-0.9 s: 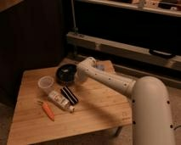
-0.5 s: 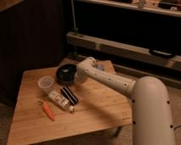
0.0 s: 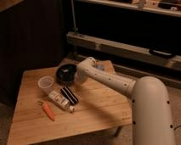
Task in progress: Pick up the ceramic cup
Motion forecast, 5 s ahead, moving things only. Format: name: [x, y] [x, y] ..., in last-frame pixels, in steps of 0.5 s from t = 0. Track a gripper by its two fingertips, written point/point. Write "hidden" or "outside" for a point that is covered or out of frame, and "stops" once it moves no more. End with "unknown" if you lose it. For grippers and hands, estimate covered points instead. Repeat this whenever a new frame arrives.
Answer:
robot's right gripper: [78, 84]/[74, 82] [78, 84]/[74, 82] [78, 84]/[74, 82] [78, 84]/[74, 82] [77, 80]/[72, 78] [73, 73]/[68, 72] [72, 73]/[67, 72] [62, 74]/[56, 73] [59, 76]/[44, 75] [62, 78]/[40, 77] [62, 79]/[41, 78]

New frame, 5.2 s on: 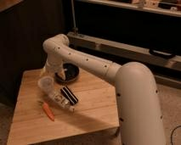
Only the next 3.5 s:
translucent cup: [46, 84] [46, 84] [46, 84] [46, 84] [46, 84] [46, 84] [47, 84] [44, 80]
robot's right gripper: [61, 79]/[40, 78] [60, 80]/[41, 80] [58, 82]/[43, 82] [58, 83]/[43, 84] [58, 84]/[44, 85] [58, 86]/[45, 86] [53, 86]/[51, 85] [51, 80]/[49, 80]

